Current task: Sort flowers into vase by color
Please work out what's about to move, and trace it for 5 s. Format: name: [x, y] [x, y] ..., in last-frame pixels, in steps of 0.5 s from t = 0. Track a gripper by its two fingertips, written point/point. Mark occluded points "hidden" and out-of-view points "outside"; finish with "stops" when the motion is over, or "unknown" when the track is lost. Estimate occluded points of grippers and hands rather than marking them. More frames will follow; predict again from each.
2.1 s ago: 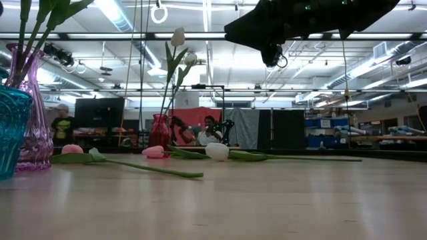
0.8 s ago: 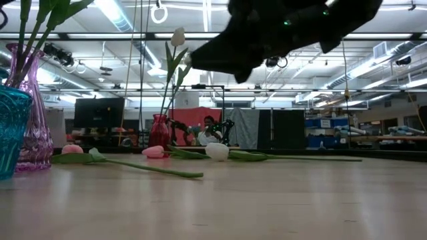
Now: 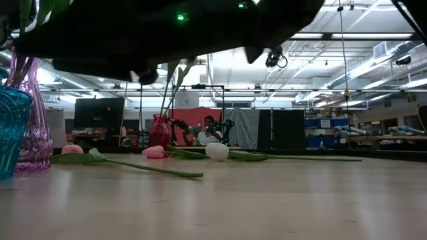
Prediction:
robot's left gripper: outside outside outside outside outside outside outside outside outside [110, 29]/[110, 27] [111, 31]/[111, 30]
robot's right gripper: [22, 45]/[58, 63] outside/[22, 59] outside/[25, 66] [56, 19]/[80, 42] [188, 64]/[195, 72] [213, 103]/[219, 109] [210, 90]/[211, 100] [203, 75]/[205, 88] [188, 58]/[190, 73] [182, 62]/[183, 78] [223, 120]/[226, 123]

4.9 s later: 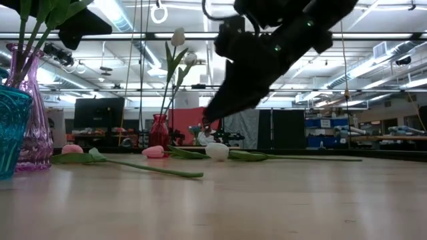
white tulip: [270, 155] [270, 155] [271, 156] [262, 139] [200, 55] [185, 3] [185, 1] [185, 1] [182, 1] [165, 1] [147, 8]
robot's left gripper: [111, 32]/[111, 30] [111, 31]/[111, 29] [111, 31]/[111, 30] [109, 23]/[109, 20] [114, 34]/[114, 33] [133, 11]/[133, 10] outside outside outside outside [151, 8]/[151, 8]
robot's right gripper: [204, 116]/[207, 120] [271, 143]/[270, 141] [285, 162]/[284, 159] [276, 161]/[276, 161] [201, 52]/[201, 53] outside outside outside outside outside [207, 5]/[204, 17]

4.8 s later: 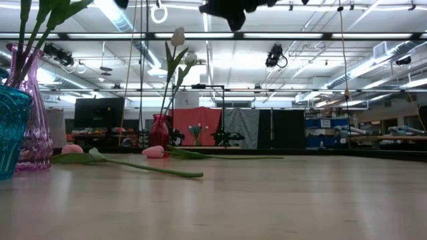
white tulip: [147, 1] [148, 18] [150, 35] [151, 52] [147, 71] [146, 74] [140, 69] [142, 72] [144, 77] stops
robot's left gripper: outside [155, 40]/[155, 40] [156, 54]/[156, 54] [156, 63]/[156, 63] [156, 77]/[157, 74] [158, 81]/[159, 76] [134, 65]/[136, 58] [149, 78]/[151, 72] [136, 88]/[134, 85] [122, 60]/[121, 60] [107, 5]/[105, 0]
robot's right gripper: outside/[200, 9] [214, 26]/[212, 37] [221, 40]/[218, 51] [221, 41]/[219, 52] [217, 78]/[217, 84] [216, 74]/[217, 81] [227, 64]/[227, 72] [222, 49]/[222, 58] [222, 51]/[222, 59] [224, 56]/[224, 65] [212, 129]/[215, 131]

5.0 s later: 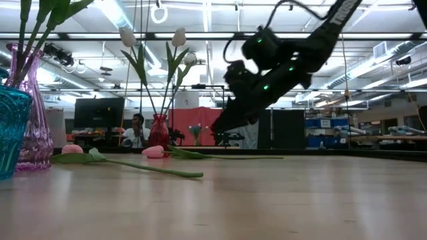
robot's left gripper: [107, 5]/[105, 0] outside outside outside outside outside outside outside outside outside [54, 3]/outside
robot's right gripper: [212, 129]/[215, 131] [141, 128]/[145, 133] [84, 49]/[97, 65] [113, 8]/[126, 31] [124, 27]/[131, 46] [124, 24]/[133, 44] [125, 23]/[132, 43] [125, 27]/[133, 46] [122, 28]/[130, 48] [64, 46]/[81, 64] [17, 48]/[47, 73]

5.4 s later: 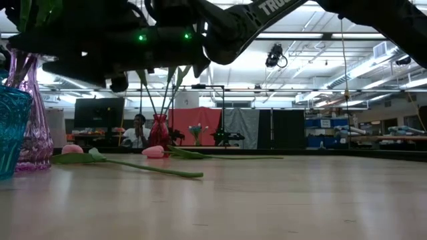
purple glass vase with red tulips: [27, 110] [31, 110] [36, 111] [41, 111] [51, 112] [85, 112] [149, 79] [240, 108] [270, 126] stops
pink tulip: [115, 161] [115, 161] [115, 161] [115, 161] [115, 161] [129, 160] [139, 159] stops
robot's left gripper: [48, 21]/[32, 4] [0, 56]/outside [4, 77]/outside [43, 85]/[24, 80] [53, 83]/[37, 79] [45, 67]/[29, 57] [49, 67]/[34, 58] [53, 66]/[39, 57] [56, 61]/[43, 52] stops
robot's right gripper: [15, 42]/[47, 67] [21, 41]/[45, 62] [23, 49]/[47, 69] [25, 51]/[49, 70] [38, 69]/[55, 81] [67, 72]/[75, 78] [130, 44]/[135, 50] [229, 76]/[232, 80] [261, 107]/[265, 108] [271, 108]/[277, 112] [278, 92]/[284, 101]

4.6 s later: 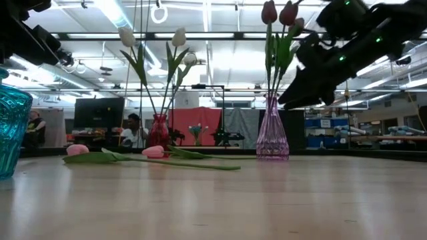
robot's left gripper: [55, 62]/[42, 54] [56, 62]/[43, 53] [56, 61]/[43, 53] [56, 61]/[42, 53] [56, 62]/[42, 54] [56, 62]/[42, 54] [46, 48]/[26, 38] [42, 52]/[22, 42] [48, 49]/[29, 39] [45, 50]/[26, 39] [42, 50]/[23, 39]
robot's right gripper: [277, 105]/[283, 110] [270, 92]/[276, 101] [238, 139]/[249, 139] [228, 147]/[240, 148] [239, 160]/[251, 158] [252, 165]/[263, 163] [208, 147]/[219, 146] [166, 108]/[178, 112] [153, 156]/[167, 158] [167, 175]/[179, 173] [177, 181]/[186, 178]

